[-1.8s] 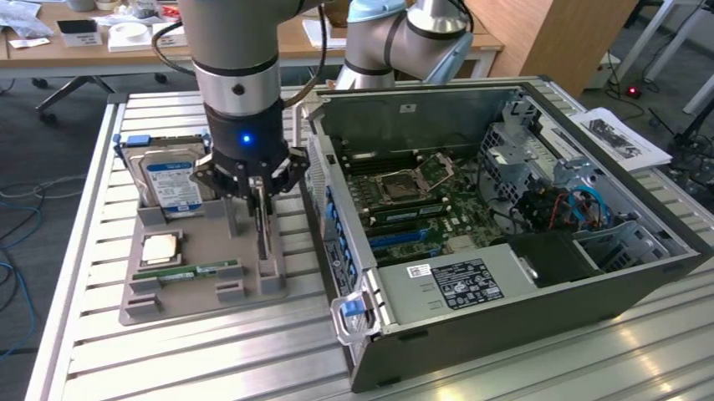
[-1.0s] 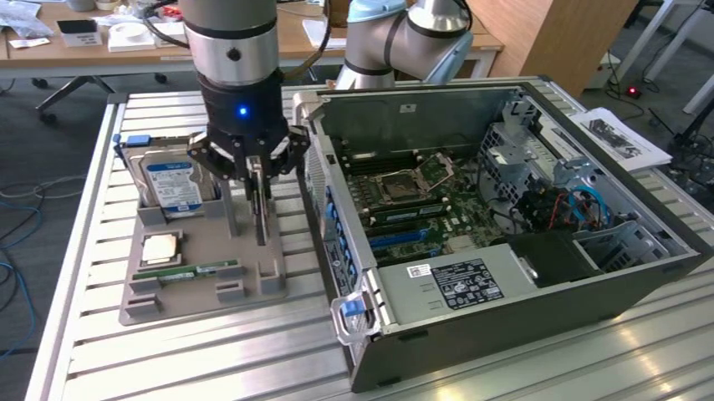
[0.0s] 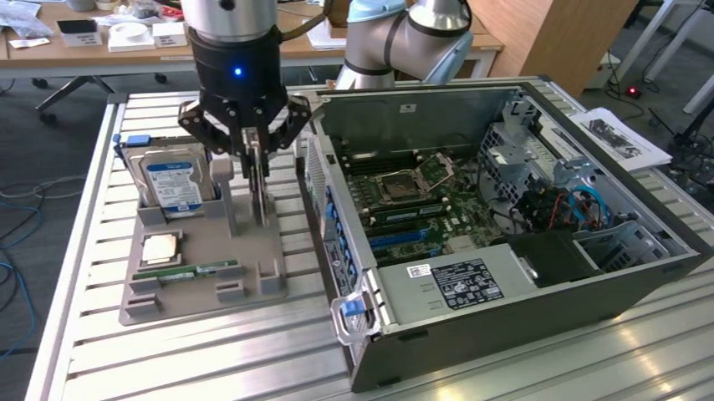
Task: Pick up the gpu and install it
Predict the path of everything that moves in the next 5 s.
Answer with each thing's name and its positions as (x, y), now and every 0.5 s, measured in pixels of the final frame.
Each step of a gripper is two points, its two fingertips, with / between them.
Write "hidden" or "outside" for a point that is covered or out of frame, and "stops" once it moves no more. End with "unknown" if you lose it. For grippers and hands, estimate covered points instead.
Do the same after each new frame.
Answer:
graphics card: (257, 179) (256, 171) (255, 162) (253, 153) (253, 149) (252, 146) (252, 143) (251, 140) (254, 140) (258, 139) (265, 137)
gripper: (264, 173)/(250, 174) (263, 162)/(248, 163) (262, 153)/(247, 154) (261, 146)/(246, 147) (261, 140)/(245, 141) (260, 136)/(244, 137) (260, 133)/(244, 134) (260, 133)/(244, 134) (262, 133)/(246, 134) (266, 132)/(250, 133) (272, 131)/(255, 132)

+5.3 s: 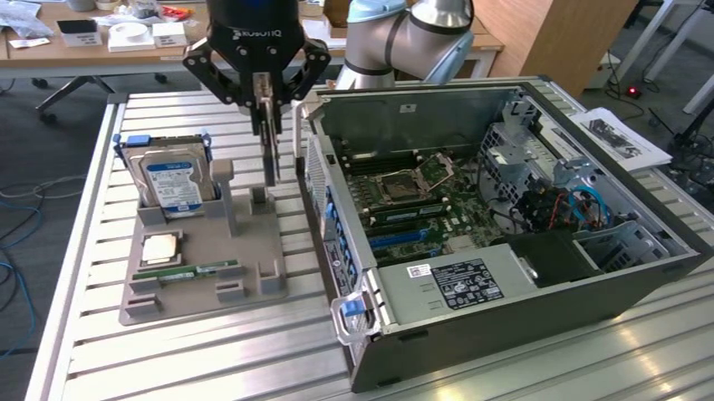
graphics card: (269, 136) (279, 134) (288, 132) (298, 131) (311, 129) (325, 127) (339, 126) (354, 125) (368, 123) (382, 121) (396, 119)
gripper: (275, 131)/(260, 132) (283, 129)/(267, 130) (294, 128)/(278, 129) (304, 126)/(288, 127) (316, 125)/(301, 126) (329, 123)/(314, 124) (343, 121)/(328, 122) (356, 120)/(342, 120) (370, 118)/(356, 119) (383, 117)/(369, 117) (396, 115)/(383, 116)

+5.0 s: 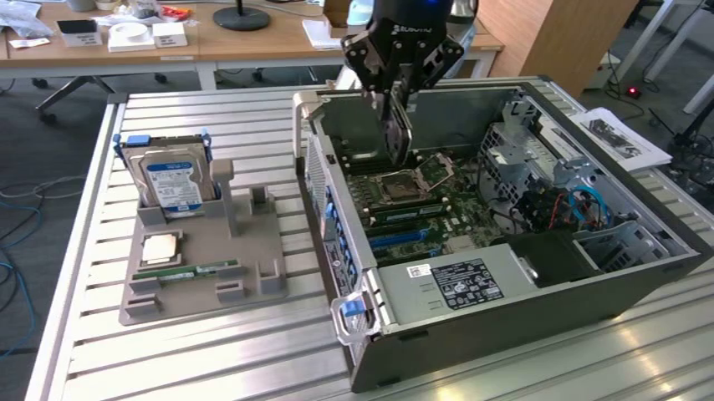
graphics card: (396, 119) (408, 117) (420, 115) (432, 113) (444, 110) (456, 109) (466, 107) (476, 106) (484, 104) (491, 104) (494, 103)
gripper: (396, 115)/(383, 116) (409, 114)/(396, 114) (420, 113)/(407, 113) (432, 111)/(419, 112) (445, 110)/(433, 111) (458, 109)/(446, 109) (470, 107)/(459, 108) (482, 106)/(471, 107) (492, 105)/(480, 106) (498, 105)/(487, 105) (503, 104)/(492, 105)

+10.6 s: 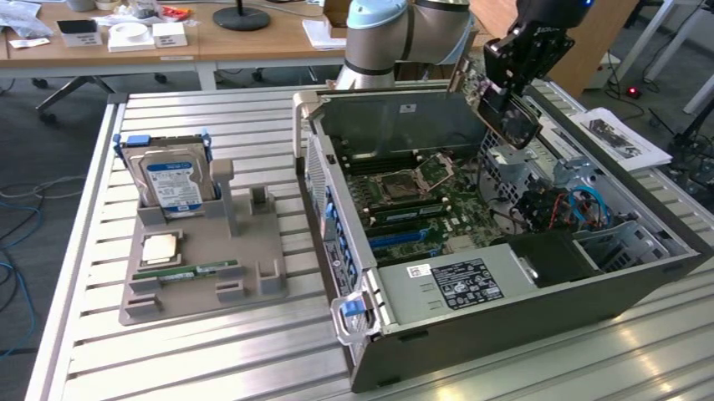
graphics card: (499, 101) (497, 102) (496, 102) (494, 102) (492, 102) (491, 102) (489, 103) (487, 104) stops

